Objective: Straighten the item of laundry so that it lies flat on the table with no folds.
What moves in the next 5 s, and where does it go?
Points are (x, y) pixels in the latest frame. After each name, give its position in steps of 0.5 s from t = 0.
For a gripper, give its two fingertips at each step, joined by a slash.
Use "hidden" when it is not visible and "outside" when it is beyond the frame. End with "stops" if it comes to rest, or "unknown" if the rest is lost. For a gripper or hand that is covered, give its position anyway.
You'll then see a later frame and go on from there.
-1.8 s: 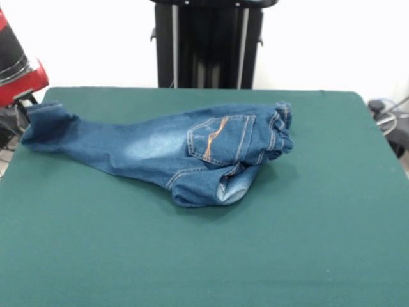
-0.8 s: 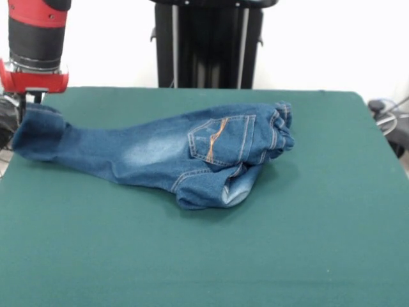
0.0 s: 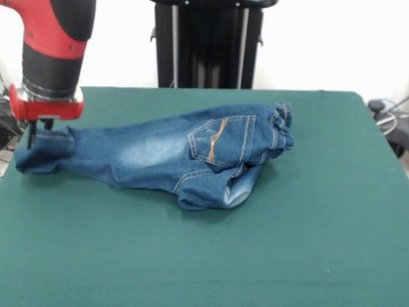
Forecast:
blue denim jeans: (171, 153) (171, 157) (168, 161) (165, 164) (165, 167) (166, 168) (169, 171) (171, 173) stops
gripper: (42, 150)/(42, 150) (62, 186)/(62, 186) (51, 204)/(51, 204) (46, 218)/(46, 218) (56, 228)/(56, 228) (62, 233)/(62, 233) (74, 236)/(74, 236) (94, 243)/(94, 243) (97, 249)/(97, 249) (98, 249)/(98, 249) (99, 241)/(99, 241)

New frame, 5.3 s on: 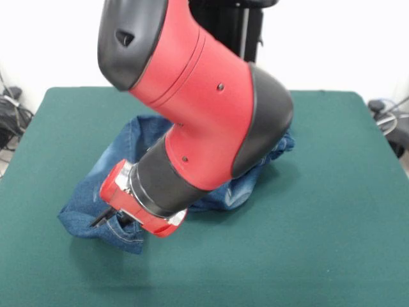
blue denim jeans: (175, 172) (183, 175) (192, 177) (193, 184) (193, 191) (197, 193) (202, 192) (207, 190) (211, 188) (214, 190) (214, 193)
gripper: (100, 234)/(100, 234) (110, 231)/(110, 231) (129, 234)/(129, 234) (143, 249)/(143, 249) (146, 266)/(146, 266) (158, 271)/(158, 271) (174, 270)/(174, 270) (195, 260)/(195, 260) (204, 255)/(204, 255) (221, 256)/(221, 256) (225, 263)/(225, 263)

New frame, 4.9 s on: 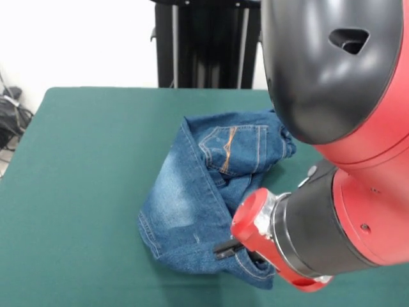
blue denim jeans: (214, 193) (212, 197) (209, 201) (203, 203) (193, 203) (181, 201) (180, 196) (184, 191) (186, 188) (192, 186) (199, 181)
gripper: (225, 261)/(225, 261) (215, 277)/(215, 277) (199, 291)/(199, 291) (178, 299)/(178, 299) (121, 300)/(121, 300) (85, 278)/(85, 278) (101, 267)/(101, 267) (125, 248)/(125, 248) (130, 239)/(130, 239) (141, 234)/(141, 234) (181, 216)/(181, 216)

